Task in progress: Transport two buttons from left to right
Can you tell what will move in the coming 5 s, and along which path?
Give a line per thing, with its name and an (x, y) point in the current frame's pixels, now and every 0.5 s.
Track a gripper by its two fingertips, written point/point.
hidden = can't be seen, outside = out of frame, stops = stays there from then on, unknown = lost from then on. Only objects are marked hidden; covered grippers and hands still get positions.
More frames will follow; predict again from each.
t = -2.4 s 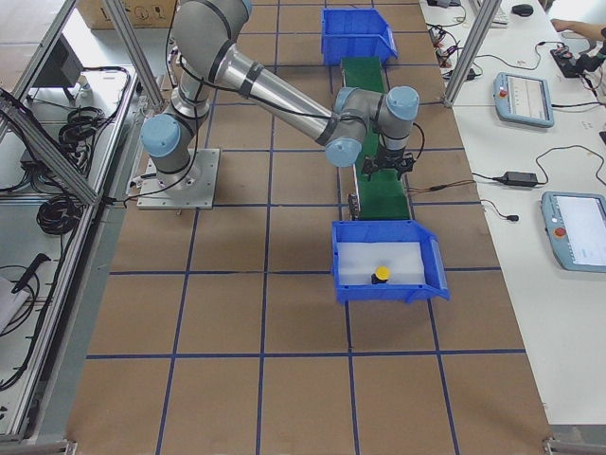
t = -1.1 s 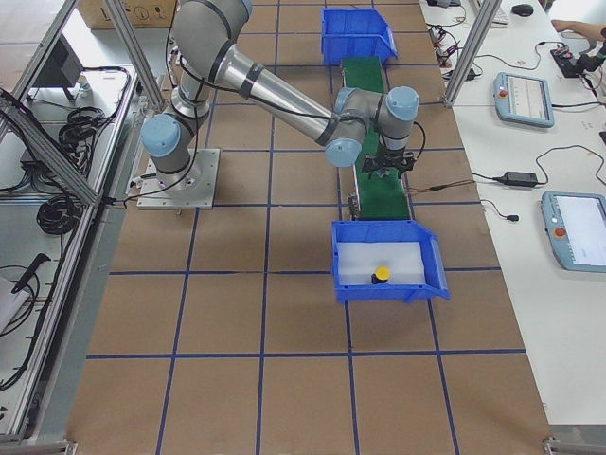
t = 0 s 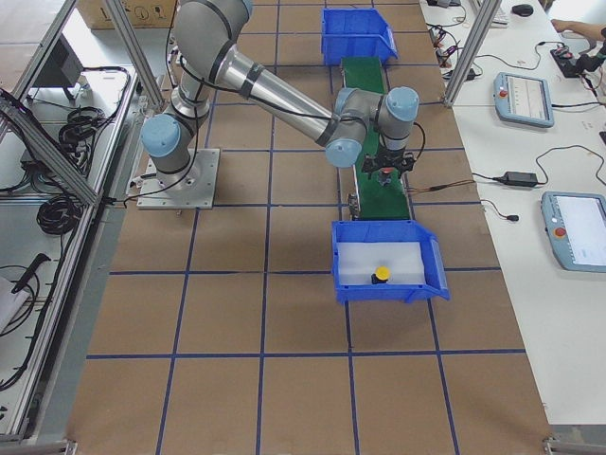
red push button: (384, 176) (384, 179) (384, 182) (390, 194) (401, 218) (398, 235) (383, 248) (377, 250) (374, 250) stops
robot's right gripper: (370, 177)/(397, 177) (371, 177)/(397, 177) (376, 180)/(392, 180) (384, 184)/(394, 184) (400, 209)/(412, 209) (398, 243)/(410, 245) (377, 248)/(388, 251) (370, 250)/(382, 252) (369, 249)/(380, 252) (368, 249)/(381, 251) (365, 245)/(393, 249)

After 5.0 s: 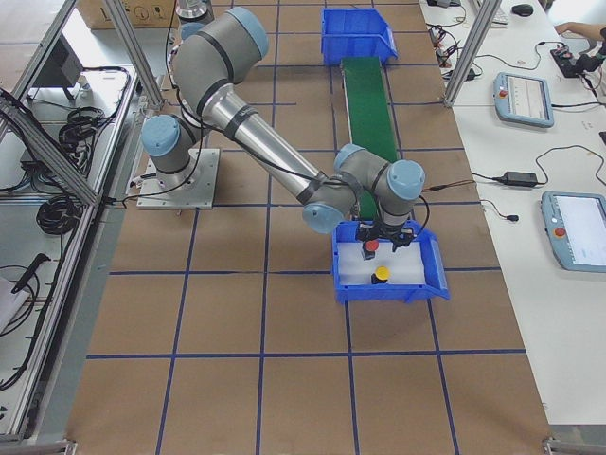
robot's right gripper: (365, 244)/(393, 248) (357, 221)/(388, 225) (328, 179)/(362, 185) (310, 155)/(345, 165) (315, 122)/(345, 138) (325, 83)/(348, 100) (334, 65)/(349, 82) (340, 61)/(345, 80) stops

